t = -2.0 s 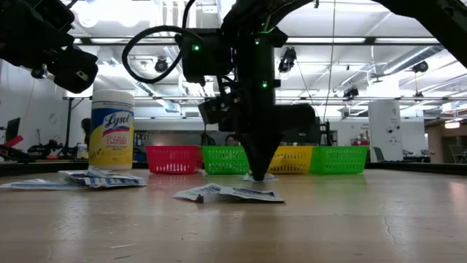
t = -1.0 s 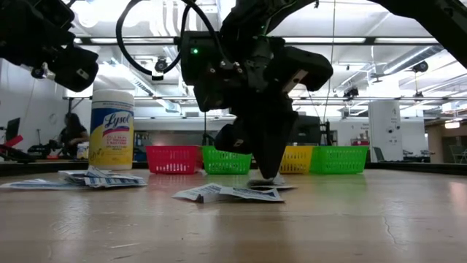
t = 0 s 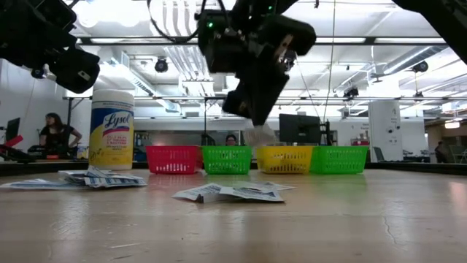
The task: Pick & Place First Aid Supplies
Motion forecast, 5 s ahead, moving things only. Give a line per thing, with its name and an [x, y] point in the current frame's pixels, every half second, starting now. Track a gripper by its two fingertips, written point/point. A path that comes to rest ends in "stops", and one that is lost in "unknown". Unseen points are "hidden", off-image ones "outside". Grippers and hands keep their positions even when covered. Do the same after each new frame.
small white wipe packet: [260, 135] [263, 112] [272, 126] [277, 148] [279, 160] [279, 166] stops
small white wipe packet: [266, 186] [266, 186] [266, 186] [266, 186] [266, 186] [266, 186] [266, 186] [266, 186] [265, 186] [262, 186] [256, 184]
robot's right gripper: [261, 123]/[260, 123] [259, 101]/[259, 101] [269, 124]/[269, 124] [274, 142]/[274, 142] [274, 144]/[274, 145] [275, 116]/[273, 121] [267, 92]/[261, 98] [276, 122]/[263, 130] [264, 150]/[250, 152] [266, 185]/[251, 184] [264, 201]/[259, 200]

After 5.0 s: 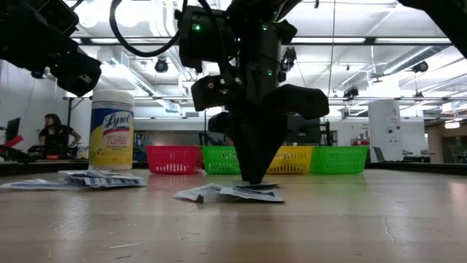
small white wipe packet: [256, 184] [269, 135] [268, 58] [277, 101] [277, 124] [278, 146] [280, 166] stops
robot's right gripper: [264, 201]/[259, 200] [267, 140]/[267, 140] [267, 63]/[267, 63] [276, 100]/[276, 100] [276, 144]/[276, 144] [275, 147]/[275, 147] [279, 145]/[278, 146] [276, 86]/[272, 93] [290, 44]/[280, 54] [272, 56]/[264, 65] [272, 128]/[261, 137]

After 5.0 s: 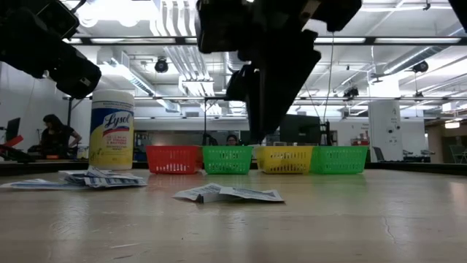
small white wipe packet: [250, 194] [250, 194] [247, 193] [263, 184] [268, 49] [261, 15] [267, 72] [277, 125] [283, 146] [284, 164] [284, 165]
small white wipe packet: [205, 193] [205, 193] [204, 193] [227, 191] [236, 188] stops
robot's right gripper: [272, 128]/[261, 137] [268, 181]/[258, 183] [268, 213]/[262, 209] [270, 195]/[269, 195] [279, 63]/[279, 63] outside [270, 77]/[270, 77] [284, 125]/[284, 125] [287, 145]/[287, 145] [288, 142]/[286, 143] [277, 54]/[271, 62]

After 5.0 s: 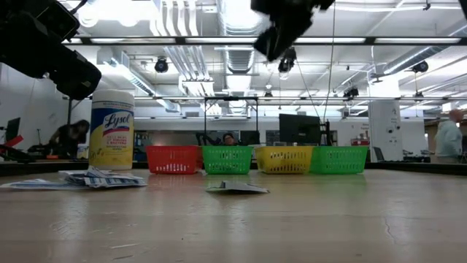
small white wipe packet: [236, 188] [236, 188] [236, 188] [236, 188] [238, 190] [237, 186] [233, 120] [235, 26] [251, 62] [273, 119] [279, 140]
robot's right gripper: [277, 54]/[271, 62] [268, 13]/[256, 20] [261, 88]/[247, 95] [260, 153]/[240, 159] [250, 191]/[232, 191] [237, 207]/[233, 204] [231, 126]/[231, 126] outside [244, 62]/[244, 62] [272, 121]/[272, 121] [278, 144]/[278, 144]

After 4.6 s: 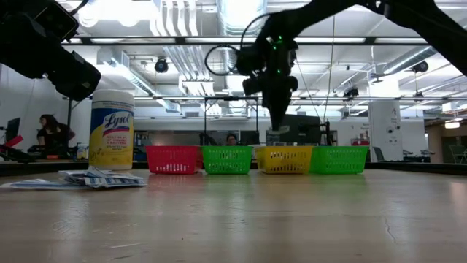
small white wipe packet: [278, 130] [279, 143] [280, 156] [281, 164] stops
robot's left gripper: [90, 87]/[69, 73] [90, 88]/[70, 73] [90, 88]/[70, 73] [93, 81]/[75, 62] [87, 85]/[72, 67] [108, 85]/[95, 71] [114, 94]/[102, 81] [116, 109]/[109, 97] [90, 141]/[87, 137] [89, 153]/[90, 148] [95, 162]/[103, 155]
robot's right gripper: [275, 128]/[275, 128] [278, 145]/[278, 145] [275, 141]/[274, 142] [275, 96]/[274, 102] [290, 68]/[289, 74] [303, 58]/[302, 64] [327, 55]/[325, 60] [341, 56]/[339, 61] stops

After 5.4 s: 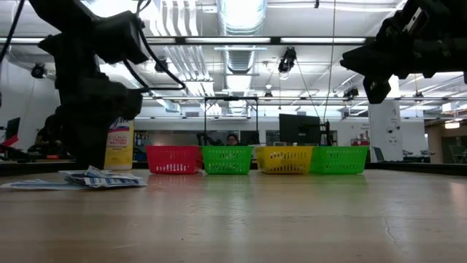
blue and white wrapped bandage: [92, 175] [96, 172] [93, 172] [116, 131] [195, 65] [226, 44] [242, 37] [242, 37] [241, 35] [246, 40] [251, 49]
robot's left gripper: [91, 174]/[99, 168] [86, 187]/[92, 185] [90, 177]/[90, 177] [112, 130]/[112, 130] [188, 50]/[188, 50] [230, 37]/[230, 37] [232, 29]/[232, 29] [232, 30]/[232, 30] [234, 26]/[234, 26] [233, 30]/[233, 30] [218, 37]/[224, 22]
robot's right gripper: [341, 59]/[340, 63] [341, 59]/[339, 63] [341, 59]/[339, 64] [341, 58]/[339, 63] [335, 41]/[334, 46] [294, 40]/[292, 56] [261, 25]/[261, 48] [243, 23]/[243, 41] [239, 45]/[239, 45] [242, 44]/[242, 44] [272, 84]/[272, 84]

